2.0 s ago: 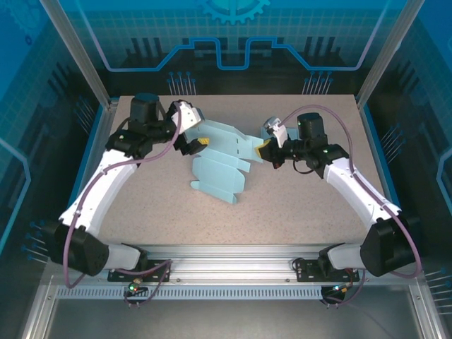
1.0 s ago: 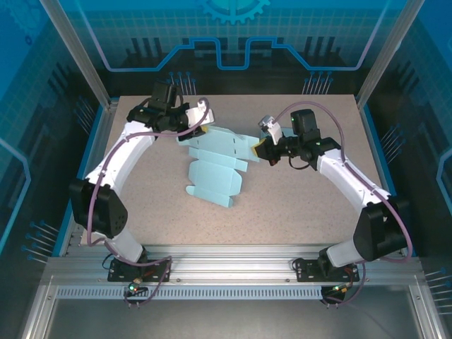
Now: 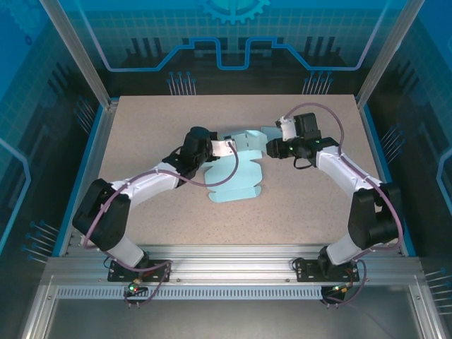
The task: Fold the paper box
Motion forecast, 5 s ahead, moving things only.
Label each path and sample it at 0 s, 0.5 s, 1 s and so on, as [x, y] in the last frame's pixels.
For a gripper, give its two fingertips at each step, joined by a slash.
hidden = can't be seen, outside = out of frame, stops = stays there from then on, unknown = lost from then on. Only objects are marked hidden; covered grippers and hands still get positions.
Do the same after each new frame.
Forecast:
light blue paper box blank: [232, 162] [235, 166] [237, 168] [238, 169] [238, 169] [239, 173] [243, 173] [244, 174] [241, 175] stops
robot's left gripper: [217, 136]/[217, 138] [225, 144]/[225, 145] [231, 146]/[231, 148] [231, 147]/[231, 149] [230, 147]/[230, 149] [231, 150]/[232, 152] [232, 147]/[233, 149] [232, 149]/[233, 152] [229, 149]/[231, 152] [201, 127]/[216, 135] [195, 152]/[210, 155]
robot's right gripper: [268, 148]/[275, 147] [270, 142]/[283, 145] [253, 144]/[270, 149] [246, 147]/[260, 153] [244, 147]/[251, 150] [250, 150]/[263, 155] [265, 168]/[277, 171] [263, 171]/[274, 173] [262, 164]/[273, 166] [262, 161]/[273, 163] [262, 161]/[277, 163]

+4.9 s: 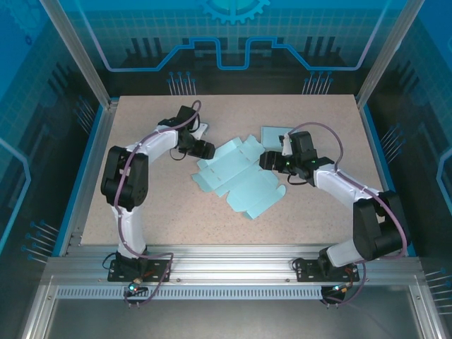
light blue paper box blank: [240, 176] [240, 176] [240, 176] [245, 176] [249, 177] [249, 177] [249, 177] [247, 178] [246, 179] [239, 180] [238, 179]
robot's left gripper: [194, 152]/[210, 156] [199, 159]/[211, 160] [204, 164]/[209, 165] [214, 162]/[214, 163] [219, 156]/[219, 157] [220, 154]/[221, 155] [220, 154]/[221, 155] [220, 153]/[221, 154] [221, 150]/[222, 151] [219, 149]/[220, 150] [218, 148]/[219, 148]
robot's right gripper: [262, 160]/[276, 163] [263, 162]/[279, 164] [264, 160]/[285, 163] [267, 162]/[290, 164] [262, 161]/[279, 163] [265, 163]/[278, 166] [271, 164]/[283, 166] [270, 169]/[277, 171] [267, 164]/[278, 168] [268, 172]/[280, 177] [264, 171]/[277, 176]

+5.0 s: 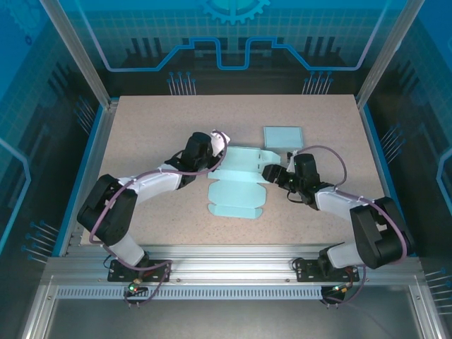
light blue paper box blank: [238, 179] [236, 178] [234, 178] [232, 177] [232, 177] [229, 178] [223, 178] [221, 177] [225, 174] [229, 170] [232, 168]
robot's left gripper: [218, 148]/[219, 148] [214, 149]/[215, 149] [214, 147]/[215, 147] [213, 147]/[214, 148] [213, 146]/[214, 147] [213, 146]/[215, 147] [210, 145]/[211, 146] [208, 143]/[209, 144] stops
robot's right gripper: [264, 171]/[276, 176] [267, 172]/[276, 175] [262, 174]/[271, 175] [265, 177]/[275, 178] [254, 176]/[265, 176] [257, 174]/[268, 176] [248, 173]/[257, 176] [242, 173]/[247, 175] [254, 163]/[262, 166] [264, 175]/[280, 179] [253, 166]/[265, 168]

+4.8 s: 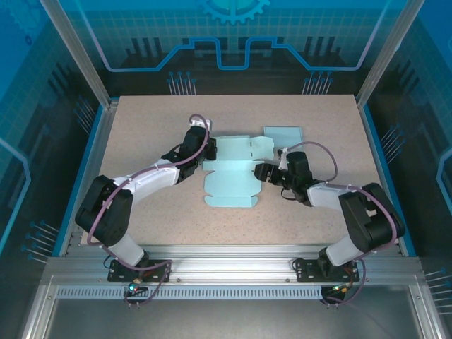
light blue paper box blank: [232, 168] [232, 169] [232, 169] [231, 171] [233, 177] [241, 175] [247, 178] [249, 186] [248, 188] [246, 188] [244, 188]
robot's left gripper: [209, 141]/[210, 141] [210, 142]/[211, 142] [211, 143]/[212, 143] [213, 142]/[215, 143] [218, 149]/[219, 149] [231, 146]/[232, 147] [232, 150]/[234, 150] [232, 160]/[233, 160] [232, 168]/[234, 169] [230, 170]/[231, 171] [225, 159]/[227, 160]
robot's right gripper: [256, 169]/[270, 172] [250, 163]/[261, 165] [245, 162]/[252, 163] [244, 166]/[253, 168] [260, 166]/[271, 168] [291, 152]/[305, 158] [296, 151]/[307, 158] [293, 156]/[304, 162] [290, 163]/[300, 169] [293, 166]/[303, 173] [290, 170]/[299, 176]

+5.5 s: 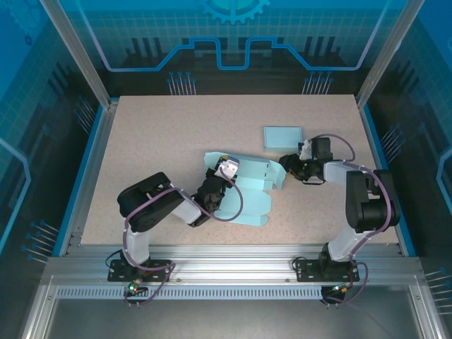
light blue paper box blank: [244, 187] [240, 188] [235, 188] [231, 189] [229, 192] [230, 193] [236, 194] [241, 195] [245, 194] [246, 190] [245, 185]
robot's left gripper: [226, 157]/[228, 158] [226, 157]/[228, 158] [226, 156]/[227, 157] [225, 156]/[226, 157] [219, 162]/[221, 162] [217, 162]/[218, 163] [219, 164]/[220, 165] [220, 164]/[222, 165] [221, 168]/[222, 168] [228, 163]/[229, 164] [226, 156]/[226, 157]
robot's right gripper: [278, 165]/[285, 170] [272, 172]/[281, 175] [266, 178]/[276, 180] [261, 181]/[271, 183] [254, 184]/[265, 184] [250, 188]/[264, 186] [248, 194]/[263, 190] [252, 191]/[268, 186] [268, 180]/[285, 179] [279, 161]/[292, 160] [266, 164]/[281, 155]

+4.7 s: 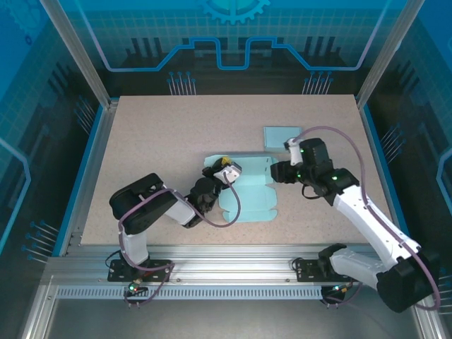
light blue paper box blank: [245, 186] [244, 184] [242, 181] [235, 176] [228, 171] [225, 172] [225, 177] [225, 179] stops
robot's left gripper: [227, 158]/[227, 159] [226, 156]/[226, 157] [225, 153]/[225, 153] [218, 148]/[229, 158] [200, 127]/[213, 144] [210, 133]/[216, 149] [216, 139]/[217, 144] [216, 142]/[218, 150] [218, 135]/[221, 153] [208, 133]/[212, 149] [212, 142]/[215, 153]
robot's right gripper: [274, 168]/[287, 165] [258, 163]/[273, 151] [254, 157]/[261, 150] [255, 149]/[256, 148] [252, 148]/[252, 147] [244, 149]/[245, 147] [242, 151]/[243, 149] [241, 152]/[242, 152] [241, 153]/[241, 153] stops

